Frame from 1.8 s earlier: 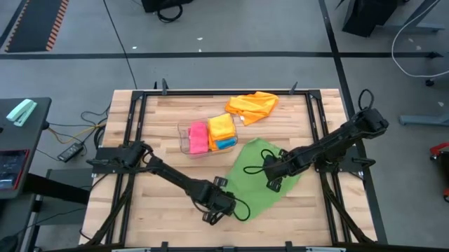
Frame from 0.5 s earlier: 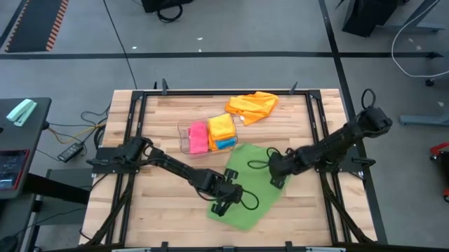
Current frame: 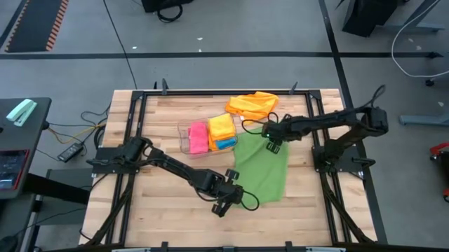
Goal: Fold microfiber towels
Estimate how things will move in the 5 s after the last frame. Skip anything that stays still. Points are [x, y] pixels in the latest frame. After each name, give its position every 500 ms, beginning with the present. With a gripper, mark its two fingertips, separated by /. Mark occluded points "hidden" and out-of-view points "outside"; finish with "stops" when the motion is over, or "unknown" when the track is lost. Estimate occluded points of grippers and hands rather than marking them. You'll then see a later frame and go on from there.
robot's left gripper: [234, 195]/[234, 197] [248, 199]/[247, 201] [238, 196]/[237, 198] [233, 203]/[233, 204] stops
robot's right gripper: [275, 137]/[278, 131] [269, 168]/[271, 162] [284, 193]/[286, 186] [278, 185]/[280, 178] [246, 165]/[248, 158] [248, 168]/[249, 160] [246, 189]/[246, 181] [242, 189]/[243, 182] [248, 182]/[249, 175] [251, 182]/[251, 177] [262, 189]/[262, 189]

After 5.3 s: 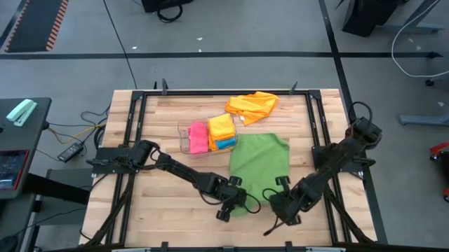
green microfiber towel: [260, 173] [262, 178] [262, 178] [262, 179] [261, 183] [257, 205] [258, 205] [258, 202] [259, 200] stops
robot's left gripper: [236, 205]/[235, 206] [237, 214]/[235, 217] [239, 218]/[233, 228] [241, 217]/[236, 226] [237, 220]/[236, 221] [222, 246]/[221, 246] [231, 223]/[231, 223] [238, 192]/[238, 192] [234, 183]/[234, 183] [233, 179]/[232, 180] [234, 172]/[232, 180]
robot's right gripper: [279, 203]/[279, 202] [297, 206]/[296, 205] [293, 206]/[293, 206] [293, 207]/[292, 207] [291, 211]/[291, 210] [289, 243]/[289, 242] [290, 221]/[290, 221] [293, 201]/[293, 201] [291, 190]/[292, 189] [290, 186]/[290, 184] [292, 186]/[294, 178]

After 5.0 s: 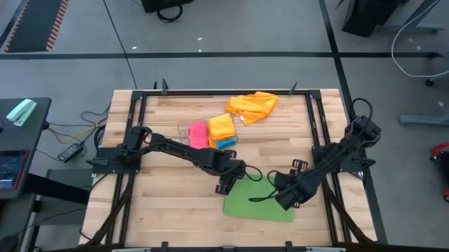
robot's left gripper: [234, 172]/[232, 180] [235, 172]/[235, 180] [236, 176]/[236, 181] [236, 178]/[236, 178] [233, 181]/[233, 181] [233, 179]/[232, 179] [231, 186]/[231, 187] stops
robot's right gripper: [292, 186]/[294, 178] [282, 195]/[284, 186] [281, 195]/[282, 187] [279, 191]/[281, 182] [263, 182]/[264, 172] [252, 184]/[251, 173] [254, 184]/[253, 174] [254, 188]/[252, 179] [243, 192]/[240, 183] [259, 196]/[257, 190] [275, 199]/[274, 196]

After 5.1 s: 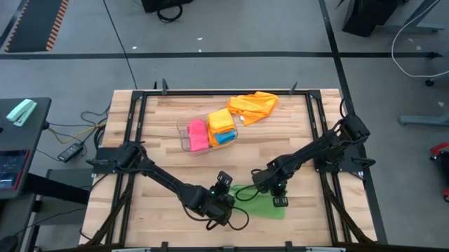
green microfiber towel: [252, 199] [261, 178] [263, 154] [256, 178] [257, 186] [258, 190] [258, 191] [258, 191] [254, 193] [242, 197] [244, 197]
robot's left gripper: [229, 185]/[229, 186] [241, 161]/[241, 162] [246, 151]/[246, 153] [236, 188]/[235, 189] [230, 202]/[227, 207] [228, 203]/[224, 210] [227, 203]/[223, 209] [229, 197]/[226, 201] [221, 205]/[220, 206] [209, 205]/[207, 207] [211, 198]/[206, 206]
robot's right gripper: [276, 197]/[276, 195] [284, 170]/[284, 170] [285, 155]/[285, 154] [277, 192]/[277, 190] [286, 212]/[286, 203] [288, 217]/[289, 208] [268, 202]/[270, 193] [262, 201]/[264, 193] [259, 205]/[261, 197] [250, 206]/[251, 197] [255, 213]/[258, 206]

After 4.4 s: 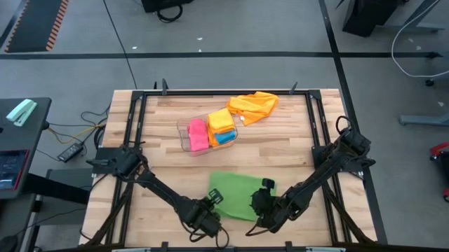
green microfiber towel: [242, 197] [244, 197] [244, 197] [242, 198] [239, 184] [241, 182] [241, 182] [241, 182] [244, 187] [248, 194] [249, 199]
robot's left gripper: [209, 205]/[208, 205] [209, 201]/[203, 208] [219, 193]/[216, 199] [224, 210]/[221, 214] [234, 212]/[233, 215] [221, 198]/[219, 201] [215, 193]/[209, 200] [213, 197]/[207, 204] [214, 196]/[208, 203] [218, 198]/[212, 205] [236, 204]/[233, 210]
robot's right gripper: [251, 205]/[252, 196] [253, 213]/[256, 205] [263, 209]/[266, 202] [267, 196]/[268, 188] [255, 164]/[253, 157] [249, 182]/[247, 174] [241, 214]/[239, 203] [240, 221]/[237, 210] [240, 215]/[239, 212] [245, 221]/[245, 220] [257, 233]/[257, 233]

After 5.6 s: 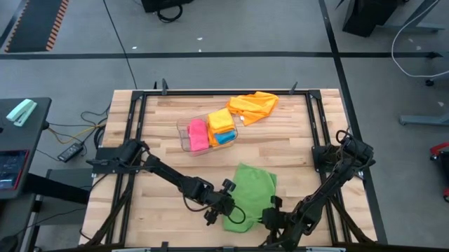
green microfiber towel: [250, 198] [250, 197] [249, 197] [249, 197] [249, 197] [249, 199] [248, 205] [247, 209] [248, 204] stops
robot's left gripper: [232, 203]/[230, 206] [232, 203]/[230, 206] [229, 205]/[227, 208] [225, 221]/[220, 224] [227, 226]/[220, 231] [227, 226]/[225, 228] [222, 231]/[221, 232] [222, 236]/[221, 237] [229, 217]/[228, 218] [230, 209]/[230, 210] [230, 203]/[230, 204]
robot's right gripper: [258, 221]/[258, 221] [260, 214]/[260, 214] [258, 218]/[258, 217] [258, 217]/[258, 217] [257, 215]/[257, 215] [257, 217]/[257, 217] [258, 231]/[258, 231] [259, 235]/[259, 234] [265, 222]/[265, 221] [265, 211]/[265, 210] [265, 208]/[265, 207]

